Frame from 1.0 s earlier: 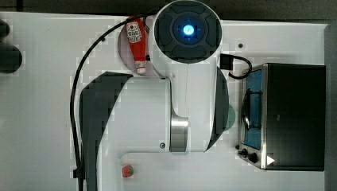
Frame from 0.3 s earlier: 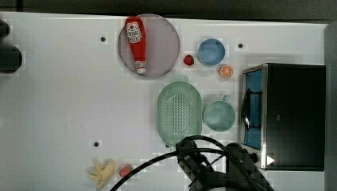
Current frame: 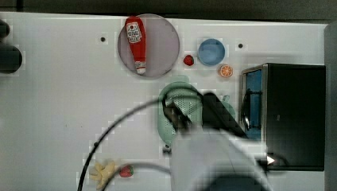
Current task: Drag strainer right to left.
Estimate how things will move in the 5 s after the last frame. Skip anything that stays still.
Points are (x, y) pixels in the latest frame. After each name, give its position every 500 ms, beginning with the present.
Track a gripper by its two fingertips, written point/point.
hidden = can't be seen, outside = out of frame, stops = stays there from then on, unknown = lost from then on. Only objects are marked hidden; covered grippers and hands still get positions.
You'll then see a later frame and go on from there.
green oval strainer: (180, 113) (180, 113) (180, 113) (179, 114) (175, 115) (168, 115) (153, 113) (137, 114) (120, 115) (98, 116) (91, 112)
gripper: (199, 145)/(176, 114) (187, 129)/(175, 106) (179, 121)/(174, 99) (173, 120)/(171, 99) (164, 125)/(161, 104) (155, 122)/(153, 101) (137, 122)/(136, 101) (119, 125)/(119, 104) (106, 126)/(105, 105) (90, 125)/(90, 104) (80, 122)/(80, 101)

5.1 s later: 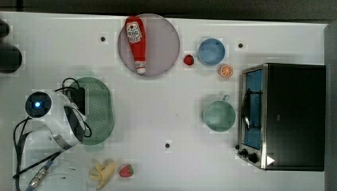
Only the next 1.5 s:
green oval strainer: (91, 111) (81, 113) (76, 114) (75, 114)
gripper: (77, 120)/(76, 99) (70, 119)/(70, 97) (64, 124)/(63, 103) (68, 127)/(62, 104)

